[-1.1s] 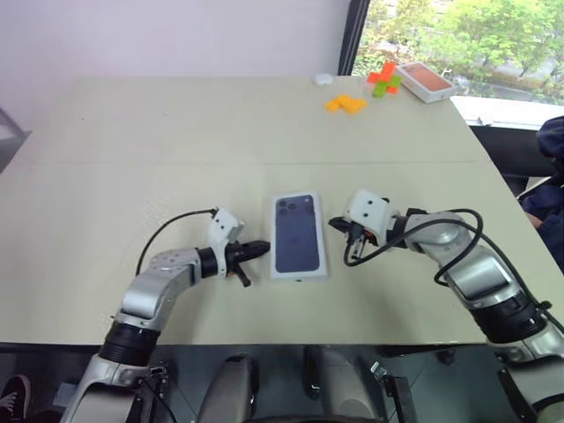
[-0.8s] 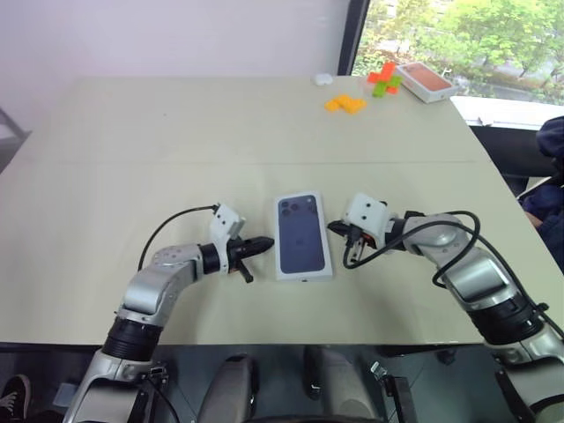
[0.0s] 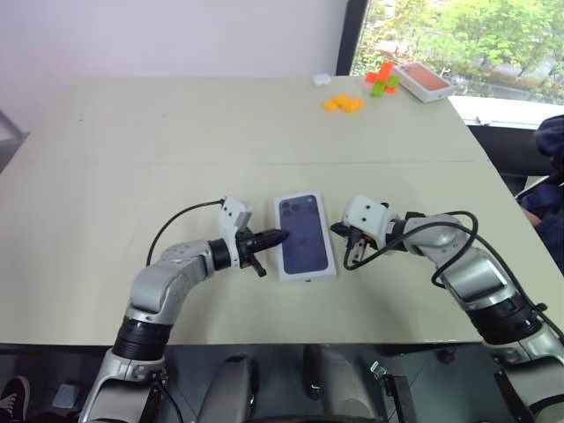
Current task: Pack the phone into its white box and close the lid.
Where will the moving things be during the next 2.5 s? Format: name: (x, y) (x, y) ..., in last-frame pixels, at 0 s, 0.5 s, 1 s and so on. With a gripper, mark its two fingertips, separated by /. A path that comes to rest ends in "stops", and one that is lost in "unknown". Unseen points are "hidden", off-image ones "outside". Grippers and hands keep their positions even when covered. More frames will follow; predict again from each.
left gripper: (289, 233)/(287, 235) (280, 228)/(279, 231) (280, 230)/(278, 233) (288, 234)/(286, 237) (300, 227)/(298, 230) (295, 204)/(293, 207)
right gripper: (330, 227)/(331, 230) (323, 200)/(325, 203) (309, 210)/(311, 212) (313, 225)/(316, 228) (310, 224)/(312, 227) (316, 195)/(317, 197)

